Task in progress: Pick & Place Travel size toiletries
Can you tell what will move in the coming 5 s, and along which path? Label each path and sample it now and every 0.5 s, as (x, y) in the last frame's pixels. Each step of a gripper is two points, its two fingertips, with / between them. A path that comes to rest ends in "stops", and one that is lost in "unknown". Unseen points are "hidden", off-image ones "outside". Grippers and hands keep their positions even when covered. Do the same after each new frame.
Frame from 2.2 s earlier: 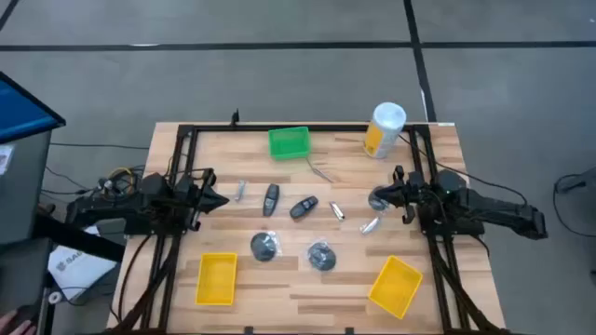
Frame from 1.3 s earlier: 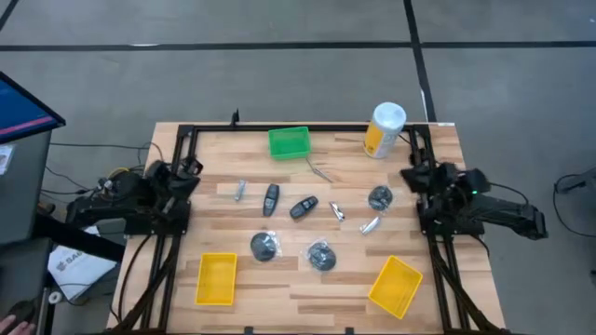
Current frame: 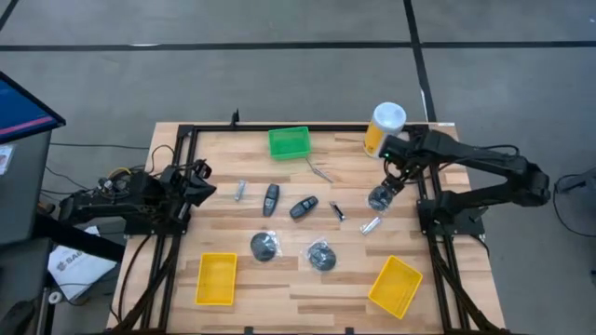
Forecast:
black round item in clear wrapper: (380, 198) (380, 198) (380, 198) (382, 197) (379, 194) (372, 192) (361, 193) (368, 223) (389, 263) hidden hidden
robot's right gripper: (393, 184)/(407, 171) (384, 189)/(397, 178) (376, 188)/(388, 179) (376, 189)/(385, 182) (379, 186)/(382, 184) (374, 180)/(374, 180) (360, 178)/(360, 178) (367, 209)/(367, 209) (390, 256)/(390, 256) (400, 268)/(400, 268) (394, 276)/(394, 276)

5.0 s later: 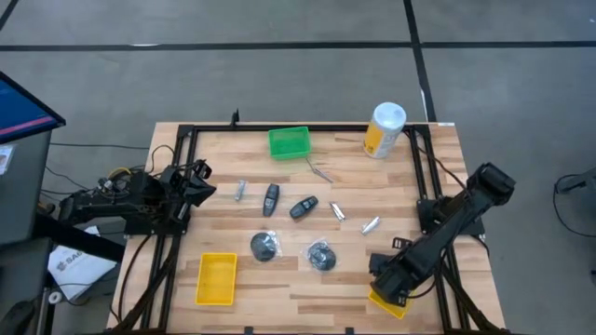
robot's right gripper: (394, 276)/(394, 276) (393, 278)/(394, 272) (379, 264)/(381, 250) (336, 242)/(343, 231) (319, 240)/(327, 228) (319, 239)/(330, 227) (321, 242)/(332, 231) (320, 243)/(326, 236) (323, 240)/(323, 240) (323, 239)/(323, 239) (331, 238)/(331, 238)

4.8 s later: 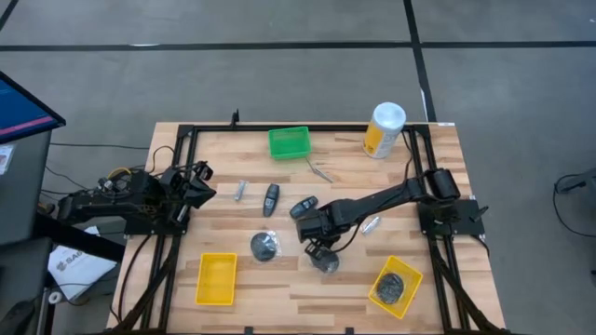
black round item in clear wrapper: (325, 261) (334, 252) hidden hidden hidden hidden hidden hidden (360, 260) hidden hidden
robot's right gripper: (327, 239)/(327, 239) (337, 238)/(337, 238) (347, 242)/(347, 242) (349, 266)/(355, 249) (347, 267)/(353, 249) (347, 263)/(351, 250) (348, 256)/(348, 255) (346, 254)/(346, 254) (369, 271)/(369, 271) (411, 286)/(411, 286) (416, 295)/(416, 295)

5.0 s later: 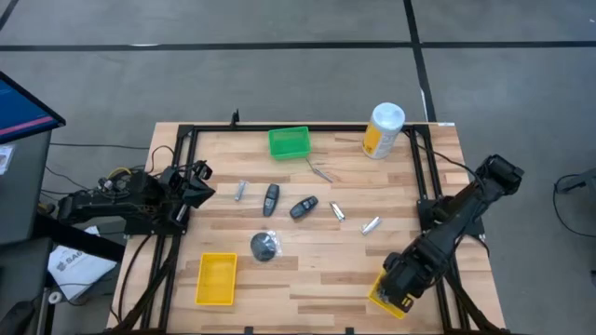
robot's right gripper: (416, 295)/(416, 295) (413, 296)/(413, 296) (413, 296)/(413, 295) (403, 305)/(409, 296) (382, 288)/(388, 281) (330, 248)/(333, 242) (298, 236)/(301, 227) (278, 229)/(281, 214) (261, 238)/(262, 221) (269, 245)/(268, 229) (270, 244)/(269, 229)

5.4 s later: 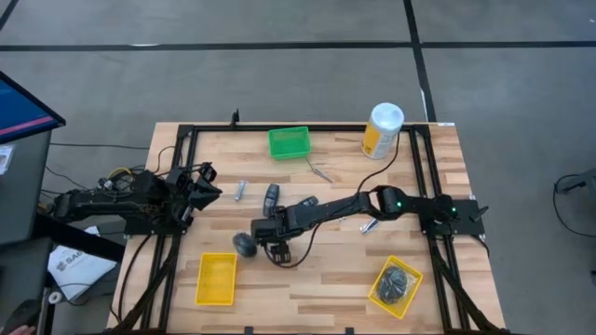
black round item in clear wrapper: (245, 245) (246, 244) (247, 244) (249, 243) (249, 243) (244, 241) (233, 236) (221, 231) stops
robot's left gripper: (222, 191)/(220, 194) (222, 191)/(220, 194) (221, 191)/(220, 194) (221, 191)/(220, 194) (221, 191)/(220, 194) (221, 191)/(220, 194) (221, 191)/(220, 194) (237, 190)/(236, 190) (248, 212)/(248, 212) (223, 208)/(226, 210) (211, 209)/(222, 219)
robot's right gripper: (276, 246)/(275, 231) (278, 240)/(278, 239) (267, 238)/(267, 238) (252, 247)/(251, 235) (260, 247)/(260, 230) (263, 250)/(264, 234) (254, 239)/(255, 226) (269, 200)/(269, 196) (339, 172)/(339, 171) (376, 175)/(376, 175) (378, 177)/(378, 177)

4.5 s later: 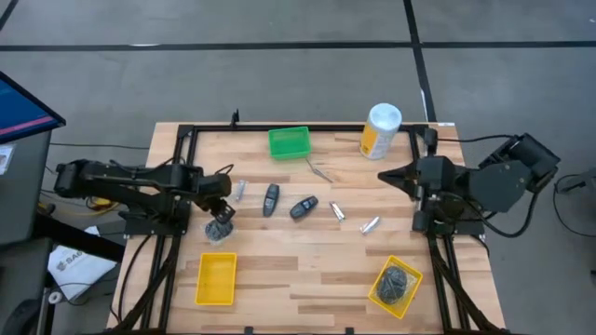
black round item in clear wrapper: (219, 230) (219, 230) (218, 231) (217, 232) (222, 235) (234, 235) (257, 223) (285, 192) (302, 176) stops
robot's left gripper: (223, 208)/(226, 210) (211, 209)/(222, 219) (219, 214)/(230, 225) (222, 217)/(230, 225) (225, 220)/(228, 224) (230, 223)/(230, 224) (259, 211)/(259, 211) (292, 167)/(292, 167) (295, 158)/(295, 158) stops
robot's right gripper: (376, 175)/(376, 175) (378, 177)/(378, 177) (378, 176)/(378, 176) (378, 176)/(378, 176) (378, 176)/(378, 176) (378, 176)/(378, 176) (362, 171)/(364, 168) (330, 175)/(345, 163) (312, 173)/(326, 161) (312, 173)/(323, 159) (311, 179)/(319, 166)

